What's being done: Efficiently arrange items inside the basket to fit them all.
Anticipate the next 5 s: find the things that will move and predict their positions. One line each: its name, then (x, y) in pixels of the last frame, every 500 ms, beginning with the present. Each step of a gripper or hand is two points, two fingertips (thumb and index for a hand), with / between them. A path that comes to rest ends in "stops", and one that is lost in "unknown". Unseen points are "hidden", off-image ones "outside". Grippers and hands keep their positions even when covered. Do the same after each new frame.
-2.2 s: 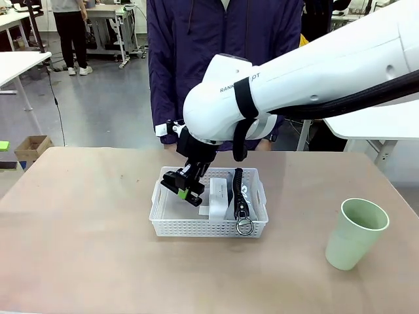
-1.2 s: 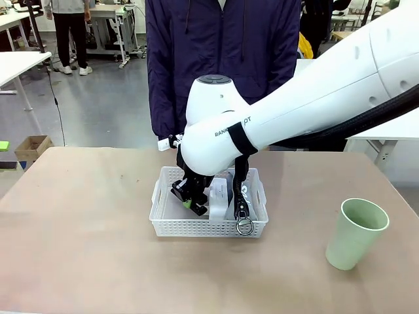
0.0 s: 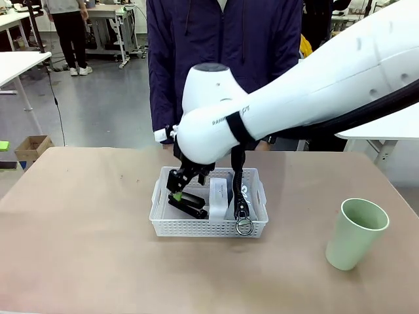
black stapler: (187, 205) (189, 205) (191, 205) (196, 205) (204, 204) stops
hand on the left: (179, 164)/(174, 173) (181, 171)/(177, 183) (184, 178)/(180, 193) (187, 181)/(187, 199) (192, 179)/(196, 197) (185, 152)/(188, 162) (170, 149)/(169, 157) (160, 166)/(155, 175) (159, 168)/(155, 177) (165, 166)/(160, 175) (173, 165)/(169, 174)
hand on the right: (255, 160)/(258, 170) (228, 162)/(232, 179) (201, 164)/(207, 187) (179, 165)/(188, 195) (182, 163)/(196, 193) (212, 142)/(214, 161) (232, 143)/(232, 153) (239, 159)/(243, 169) (242, 160)/(245, 170) (245, 162)/(249, 171) (254, 163)/(257, 172)
robot's right gripper: (201, 183)/(177, 196) (244, 154)/(222, 155) (351, 140)/(346, 114) (399, 156)/(417, 125) (400, 164)/outside (400, 161)/outside (400, 161)/outside (401, 168)/outside (417, 219)/outside (381, 228)/(405, 248) (374, 230)/(398, 252)

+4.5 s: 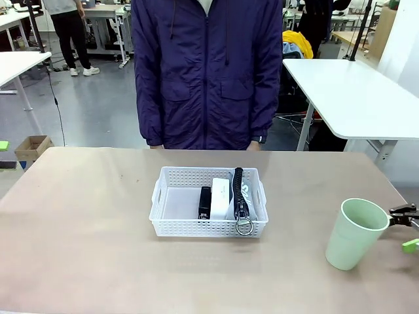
light green plastic cup: (355, 234) (355, 234) (355, 234) (354, 233) (353, 233) (351, 233) (347, 232) (344, 232) (347, 237) (351, 243) (352, 244)
hand on the left: (165, 166)/(160, 175) (173, 165)/(169, 174) (182, 164)/(177, 173) stops
hand on the right: (245, 162)/(249, 171) (254, 163)/(257, 172) (262, 164)/(265, 173) stops
robot's right gripper: (381, 228)/(405, 248) (374, 230)/(398, 252) (369, 227)/(392, 256) (356, 217)/(375, 247) (349, 225)/(367, 254) (337, 232)/(355, 260) (329, 236)/(349, 264) (324, 237)/(346, 266) (323, 245)/(348, 274) (328, 242)/(356, 271) (338, 245)/(346, 252)

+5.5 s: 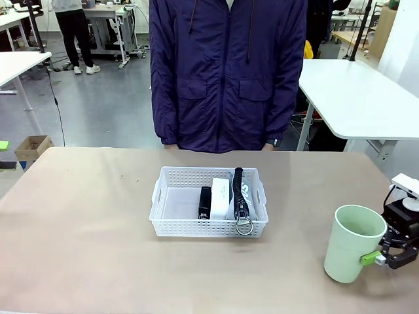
light green plastic cup: (354, 243) (361, 208) (340, 173) (341, 157) (333, 147) (288, 152) (229, 170) (192, 178) (187, 172) (181, 170) (177, 172)
robot's right gripper: (337, 240)/(353, 256) (346, 199)/(366, 220) (341, 151)/(350, 163) (333, 150)/(340, 161) (334, 145)/(340, 156) (266, 149)/(258, 157) (215, 184)/(191, 194) (204, 167)/(172, 170) (201, 170)/(168, 173) (191, 177)/(158, 161) (197, 172)/(169, 161)

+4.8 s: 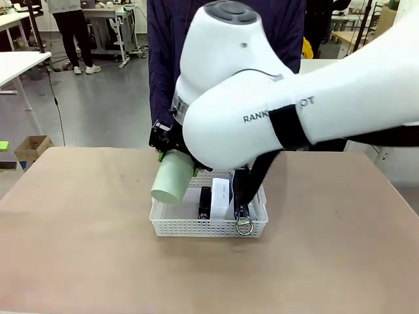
light green plastic cup: (177, 169) (177, 177) (178, 189) (184, 196) (183, 201) (183, 204) (183, 204) (182, 204) (179, 203) stops
hand on the right: outside (255, 163)/(259, 172) (255, 163)/(258, 172) (255, 163)/(259, 172) (256, 163)/(259, 172) (256, 163)/(259, 172) (255, 162)/(259, 172) (254, 161)/(257, 170) (251, 158)/(254, 168) (248, 156)/(252, 166) (246, 155)/(250, 166)
robot's right gripper: (192, 172)/(163, 157) (195, 179)/(168, 170) (195, 188)/(168, 181) (200, 193)/(173, 190) (199, 199)/(172, 196) (199, 198)/(170, 196) (200, 198)/(170, 196) (202, 186)/(170, 183) (259, 171)/(225, 159) (348, 166)/(326, 131) (381, 177)/(386, 137)

